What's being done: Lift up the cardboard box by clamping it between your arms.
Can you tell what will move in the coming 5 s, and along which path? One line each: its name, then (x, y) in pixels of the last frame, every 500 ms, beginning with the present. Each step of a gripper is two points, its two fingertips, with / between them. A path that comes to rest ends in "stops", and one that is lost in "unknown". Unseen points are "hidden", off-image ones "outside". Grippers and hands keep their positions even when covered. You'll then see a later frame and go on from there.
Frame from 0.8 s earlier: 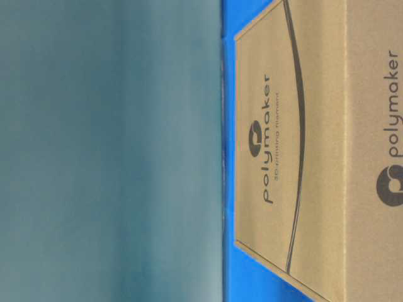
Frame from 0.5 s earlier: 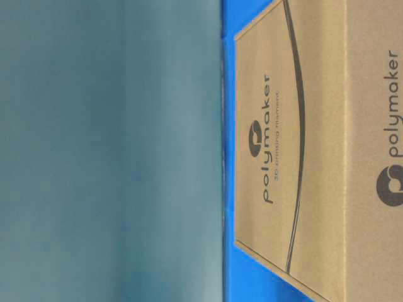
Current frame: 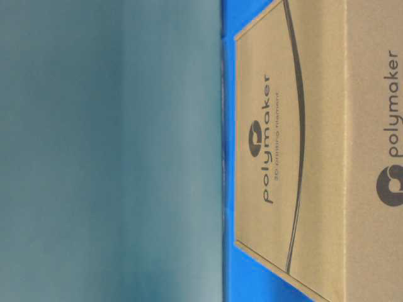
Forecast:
brown Polymaker cardboard box: (331, 147) (331, 147) (331, 147) (331, 147) (331, 147) (330, 146) (328, 146) (256, 144) (139, 142) (26, 139) (6, 134)
left gripper: outside outside outside outside (301, 277)/(334, 294) (299, 269)/(330, 286) (297, 262)/(326, 279) outside outside outside outside

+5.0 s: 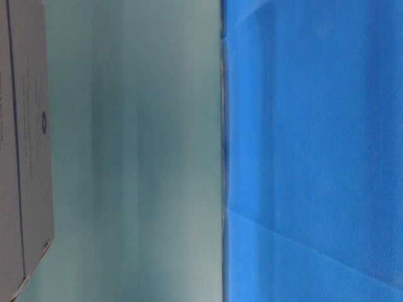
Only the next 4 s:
brown Polymaker cardboard box: (5, 133) (24, 136) (127, 139) (231, 143) (302, 145) (320, 146) (330, 145) (328, 140) (328, 140)
left gripper: outside outside outside outside (262, 263)/(288, 282) (288, 266)/(316, 283) (298, 263)/(327, 281) (298, 260)/(327, 277) outside
right gripper: outside outside outside outside (261, 12)/(286, 0) (287, 14)/(313, 0) (303, 9)/(329, 0) (305, 1)/(331, 0) outside

